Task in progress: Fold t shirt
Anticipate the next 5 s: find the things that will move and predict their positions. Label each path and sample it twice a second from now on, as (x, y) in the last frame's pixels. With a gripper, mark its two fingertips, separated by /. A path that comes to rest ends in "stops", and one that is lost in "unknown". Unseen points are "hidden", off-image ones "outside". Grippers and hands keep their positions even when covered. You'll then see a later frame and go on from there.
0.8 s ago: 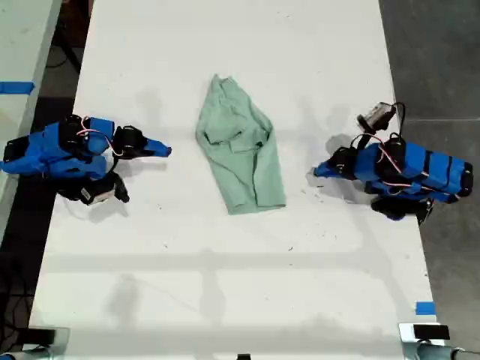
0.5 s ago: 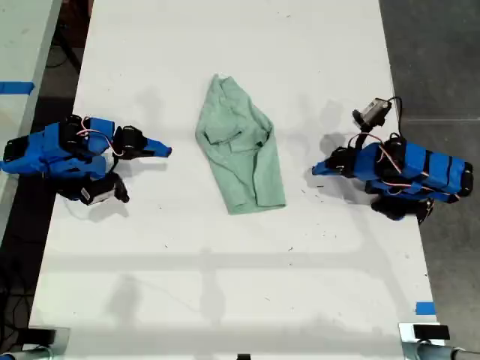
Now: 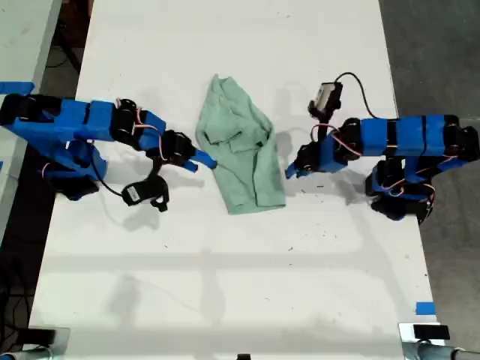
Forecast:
green t-shirt: (241, 146) (241, 146) (240, 146) (234, 155) (232, 145) (231, 130) stops
robot's left gripper: (202, 169)/(212, 167) (229, 201)/(241, 201) (231, 201)/(231, 201) (220, 208)/(220, 208) (213, 178)/(213, 178) (205, 115)/(206, 115) (204, 90)/(216, 85) (172, 47)/(173, 47) (98, 31)/(98, 31) (158, 182)/(158, 182) (161, 185)/(164, 185)
robot's right gripper: (293, 171)/(298, 172) (278, 184)/(291, 184) (282, 190)/(292, 189) (266, 205)/(268, 205) (246, 174)/(247, 174) (253, 121)/(255, 121) (258, 96)/(268, 100) (287, 65)/(291, 67) (337, 82)/(338, 83) (326, 170)/(327, 170) (323, 188)/(326, 189)

